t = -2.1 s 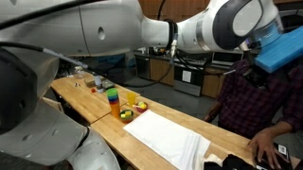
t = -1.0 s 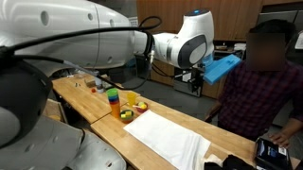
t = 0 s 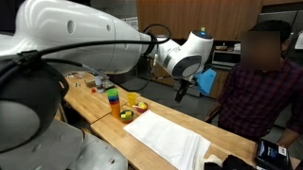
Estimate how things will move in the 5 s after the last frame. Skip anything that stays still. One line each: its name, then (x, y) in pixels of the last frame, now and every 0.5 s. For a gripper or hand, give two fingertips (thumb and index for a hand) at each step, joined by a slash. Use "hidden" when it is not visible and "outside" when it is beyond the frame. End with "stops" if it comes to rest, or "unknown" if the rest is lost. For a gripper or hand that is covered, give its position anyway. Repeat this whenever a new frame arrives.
gripper: (186, 92)/(179, 103) (171, 94)/(170, 105) (168, 95)/(169, 107) (165, 106)/(172, 120) (165, 106)/(171, 120) (158, 105)/(165, 118) (149, 104)/(157, 115) (149, 104)/(157, 115) (149, 104)/(157, 115) (149, 104)/(157, 115) (149, 105)/(159, 112)

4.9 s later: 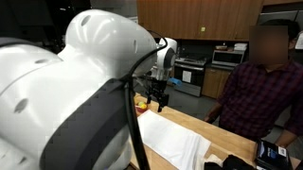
gripper: (148, 105)/(158, 113) (152, 103)/(163, 105) (153, 99)/(164, 95) (148, 98)/(159, 96) (144, 98)/(155, 96) (137, 94)/(147, 95) (140, 96)/(148, 98) stops

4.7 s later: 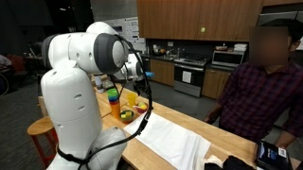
gripper: (140, 95)/(148, 98) (140, 95)/(148, 98) (140, 95)/(148, 98) (140, 95)/(148, 98) (140, 96)/(148, 98) (138, 101)/(147, 104) (133, 103)/(142, 106) (141, 103)/(149, 107) (149, 108)/(155, 114) stops

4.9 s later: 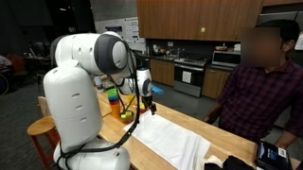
gripper: (147, 109)/(153, 114) (147, 109)/(153, 114) (147, 109)/(153, 114) (147, 109)/(154, 115) (164, 111)/(170, 117) (173, 113)/(177, 121) (175, 117)/(177, 125) (190, 133)/(191, 142) (199, 131)/(200, 141) (191, 127)/(195, 138) (189, 126)/(196, 136)

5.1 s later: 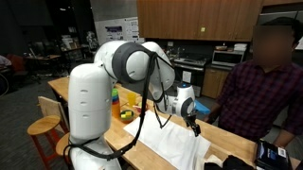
hand on the right: outside outside outside outside outside outside outside outside (279, 91)/(271, 92) (266, 120)/(261, 124) (255, 141)/(253, 146)
gripper: (189, 127)/(196, 136) (191, 135)/(203, 141) (198, 148)/(210, 157) (201, 147)/(206, 152) (202, 146)/(203, 146) (201, 133)/(201, 133) (180, 108)/(180, 108) (156, 102)/(156, 102) (164, 113)/(164, 113) (173, 124)/(173, 124) (164, 115)/(164, 115)

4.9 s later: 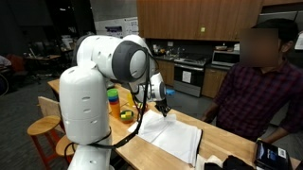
hand on the right: (256, 141)/(254, 147) (253, 140)/(251, 145) (249, 138)/(247, 143) stops
gripper: (167, 118)/(167, 118) (156, 109)/(156, 109) (153, 108)/(154, 108) (152, 108)/(155, 109) (152, 108)/(155, 109) (152, 108)/(155, 109) (149, 108)/(154, 108) (151, 110)/(160, 109) (149, 111)/(159, 108) (144, 119)/(154, 114) (149, 115)/(159, 110)

